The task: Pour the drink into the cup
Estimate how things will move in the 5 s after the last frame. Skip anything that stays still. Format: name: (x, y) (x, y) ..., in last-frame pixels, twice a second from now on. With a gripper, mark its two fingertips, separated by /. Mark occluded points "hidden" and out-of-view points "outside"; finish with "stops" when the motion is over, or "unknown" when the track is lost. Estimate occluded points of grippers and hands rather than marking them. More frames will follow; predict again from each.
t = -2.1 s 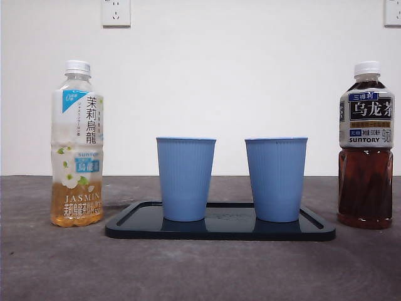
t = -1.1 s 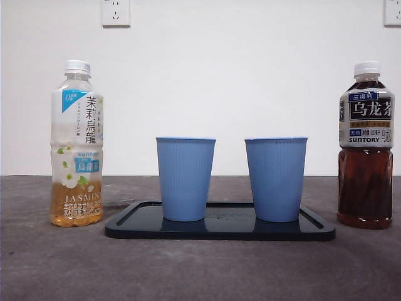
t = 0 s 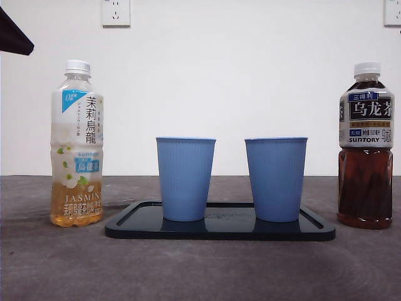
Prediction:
dark oolong tea bottle: (366, 149) (366, 149) (366, 149) (366, 149) (366, 149) (366, 149) (366, 149) (367, 149) (366, 148) (371, 131) (371, 97)
left gripper: (33, 48)/(29, 53) (45, 41)/(22, 66) (55, 30)/(16, 73) (59, 28)/(19, 73) (62, 26)/(24, 72) stops
right gripper: outside (385, 20)/(400, 38) (377, 18)/(400, 48) (370, 43)/(400, 69) (353, 89)/(400, 106) (338, 110)/(390, 122) (335, 126)/(376, 137) (337, 139)/(365, 148) (341, 143)/(361, 148) (357, 144)/(374, 146) (374, 121)/(386, 122)

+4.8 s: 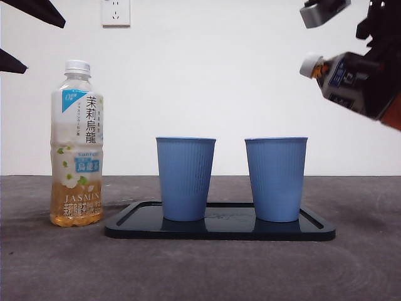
dark oolong tea bottle: (373, 96) (367, 99) (365, 103) (364, 104) (369, 112) (368, 132) (360, 147) (358, 149) (362, 149) stops
left gripper: (64, 24)/(26, 70) (65, 24)/(26, 70) (65, 24)/(26, 70) (65, 24)/(26, 70) (63, 27)/(24, 73) (62, 29)/(23, 75) (62, 29)/(23, 75) (62, 29)/(23, 75) (62, 29)/(23, 75) (61, 33)/(20, 80) (59, 75)/(11, 107)
right gripper: (374, 119)/(387, 121) (374, 124)/(385, 123) (374, 126)/(384, 124) (360, 122)/(372, 123) (349, 119)/(367, 124) (343, 129)/(364, 133) (334, 141)/(355, 144) (331, 142)/(355, 146) (325, 135)/(371, 141) (341, 108)/(395, 119) (367, 29)/(400, 58)

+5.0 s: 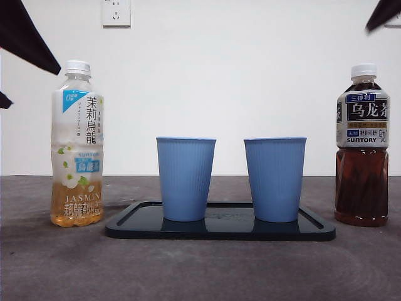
jasmine tea bottle: (77, 148) (77, 148) (78, 148) (77, 148) (78, 148) (66, 140) (62, 137) (68, 111) (73, 115) (74, 115) (76, 118)
left gripper: (59, 71)/(11, 105) (75, 136)/(24, 148) (102, 144)/(60, 151) (113, 138)/(75, 144) (106, 144)/(81, 147) (94, 136)/(70, 140) (93, 139)/(70, 139) (94, 120)/(73, 122) (97, 132)/(77, 132) (85, 138)/(73, 137) (86, 142)/(78, 139)

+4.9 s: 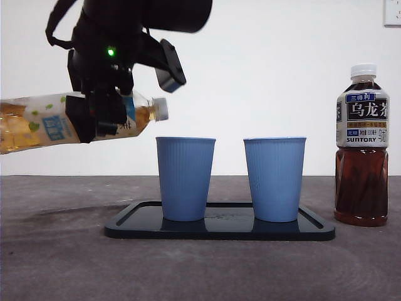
jasmine tea bottle: (75, 119) (77, 114) (78, 111) (78, 113) (83, 100) (84, 92) (78, 109) (82, 121) (83, 139) (79, 148) (77, 148)
left gripper: (86, 142)/(77, 140) (86, 139)/(80, 136) (84, 135)/(81, 133) (87, 136)/(81, 134) (103, 115)/(88, 116) (112, 98)/(88, 101) (102, 111)/(77, 113) (105, 121)/(81, 123) (109, 137)/(81, 140) (109, 109)/(59, 115) outside

